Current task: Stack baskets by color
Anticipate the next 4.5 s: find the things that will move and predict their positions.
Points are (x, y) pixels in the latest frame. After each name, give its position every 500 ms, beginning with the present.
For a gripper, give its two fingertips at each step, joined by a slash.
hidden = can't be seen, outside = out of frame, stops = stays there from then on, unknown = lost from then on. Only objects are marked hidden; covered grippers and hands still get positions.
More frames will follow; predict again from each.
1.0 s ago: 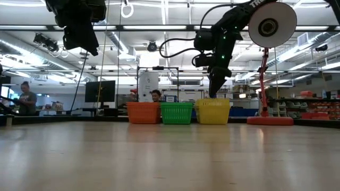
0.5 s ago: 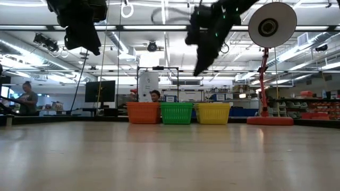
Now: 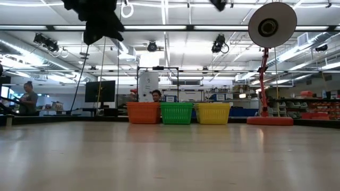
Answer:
robot's left gripper: (122, 39)/(124, 32) (125, 36)/(127, 28) (133, 25)/(135, 16) (138, 20)/(139, 15) (112, 24)/(112, 24) (88, 25)/(88, 24) (89, 42)/(89, 42) (89, 46)/(88, 45) stops
robot's right gripper: outside outside (291, 16)/(291, 16) (278, 34)/(278, 34) (279, 39)/(277, 41) stops

